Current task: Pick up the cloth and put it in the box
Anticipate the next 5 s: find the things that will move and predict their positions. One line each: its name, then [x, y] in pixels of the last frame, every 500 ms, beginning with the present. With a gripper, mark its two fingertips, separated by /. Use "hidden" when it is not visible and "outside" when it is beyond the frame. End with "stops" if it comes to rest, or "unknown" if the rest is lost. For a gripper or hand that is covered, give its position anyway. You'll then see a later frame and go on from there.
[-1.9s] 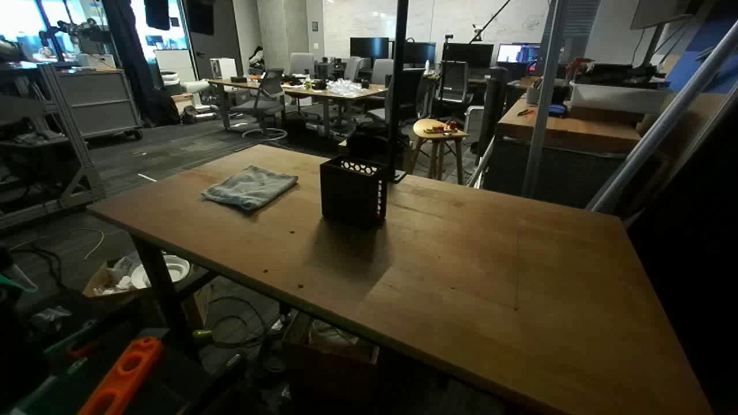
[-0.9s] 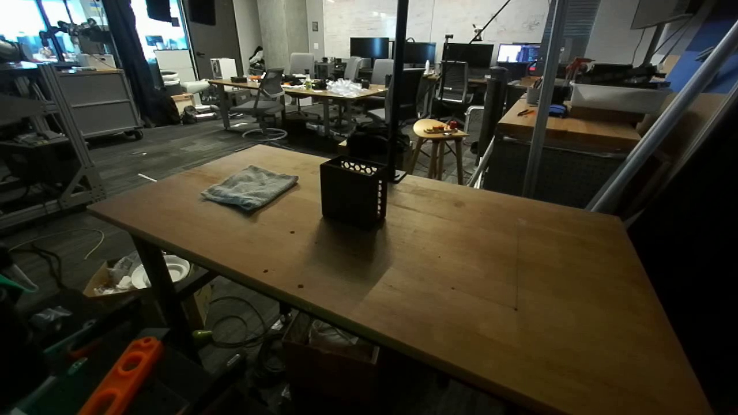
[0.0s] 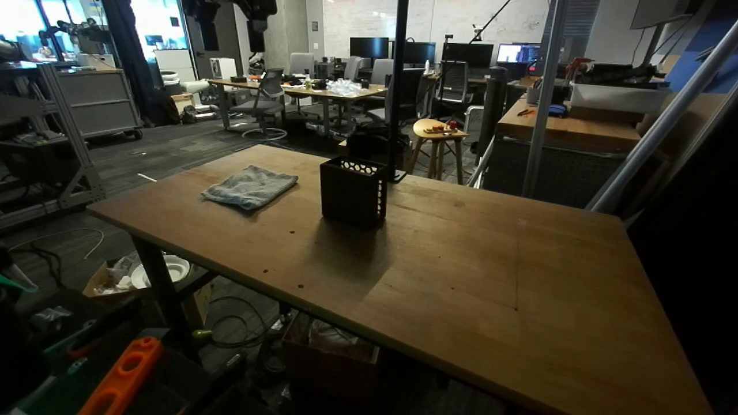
light blue cloth: [249, 188] [249, 188] [249, 188] [249, 188] [249, 188] [249, 188] [249, 188] [248, 188] [238, 188] [227, 189] [216, 178]
gripper: [259, 53]/[216, 53] [258, 63]/[216, 63] [252, 65]/[214, 66] [262, 74]/[229, 76] [273, 99]/[241, 100] [277, 127]/[247, 128] [276, 154]/[246, 154] [268, 179]/[239, 178] [260, 191]/[233, 189] [238, 192]/[227, 191] [219, 175]/[219, 175]

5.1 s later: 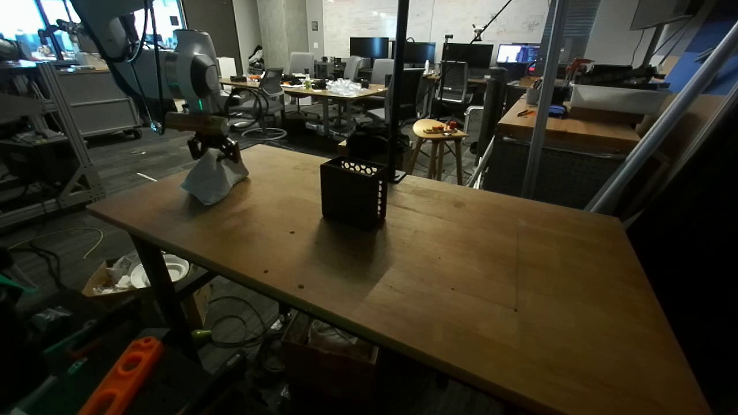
light blue cloth: [214, 176] [225, 147] [268, 144] [313, 142] [330, 151] [345, 160] [357, 170] [350, 171] stops
gripper: [219, 171]/[219, 171] [229, 144]/[229, 144] [272, 130]/[272, 130] [320, 140]/[320, 140] [345, 145]/[345, 145] [354, 157]/[354, 157] [365, 170]/[365, 170] [350, 181]/[350, 181] [347, 181]/[345, 181] [356, 182]/[334, 178] [357, 176]/[332, 172]

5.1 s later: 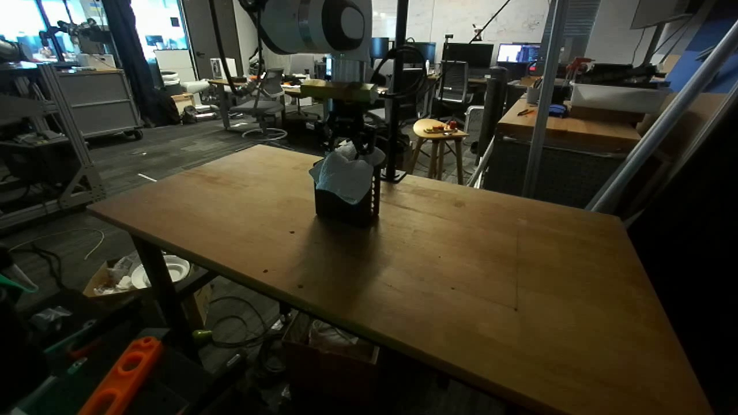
light blue cloth: [347, 172] [347, 173] [347, 173] [347, 173] [347, 173] [345, 173] [338, 167] [333, 170] stops
black perforated box: [347, 190] [347, 190] [347, 190] [347, 190] [347, 190] [345, 191] [335, 193] [329, 194] stops
gripper: [356, 174]/[334, 171] [360, 150]/[334, 149] [360, 139]/[337, 139] [353, 133]/[353, 133] [350, 142]/[349, 142] [344, 171]/[343, 171] [331, 197]/[331, 196] [325, 201]/[324, 201] [325, 190]/[325, 190] [334, 151]/[334, 151] [342, 134]/[342, 134]

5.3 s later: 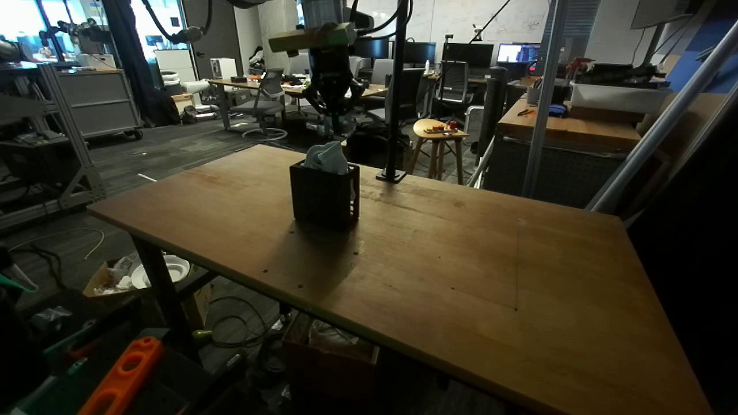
light blue cloth: [327, 171] [327, 171] [327, 173] [327, 179] [327, 189] [322, 195] [315, 199] [308, 198] stops
black perforated box: [325, 195] [325, 195] [325, 195] [325, 195] [324, 194] [319, 193] [311, 192] [305, 190] stops
gripper: [341, 137]/[341, 137] [337, 146]/[336, 146] [332, 156]/[331, 156] [324, 168]/[323, 168] [317, 183]/[317, 183] [311, 194]/[310, 194] [305, 202]/[305, 202] [298, 202]/[298, 202] [301, 201]/[301, 201] [304, 179]/[304, 179] [307, 161]/[307, 161]

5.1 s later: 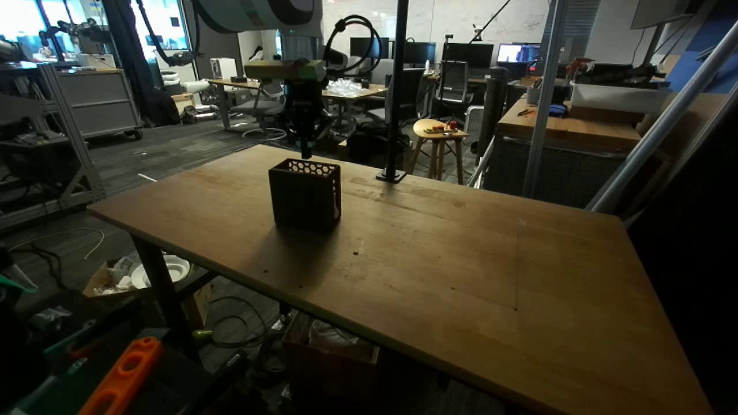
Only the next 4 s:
gripper: [308, 161]/[308, 161] [310, 169]/[310, 169] [311, 182]/[311, 181] [309, 200]/[308, 200] [308, 200]/[308, 200] [305, 198]/[305, 197] [302, 160]/[302, 160] [319, 105]/[316, 105] [322, 116]/[311, 117]

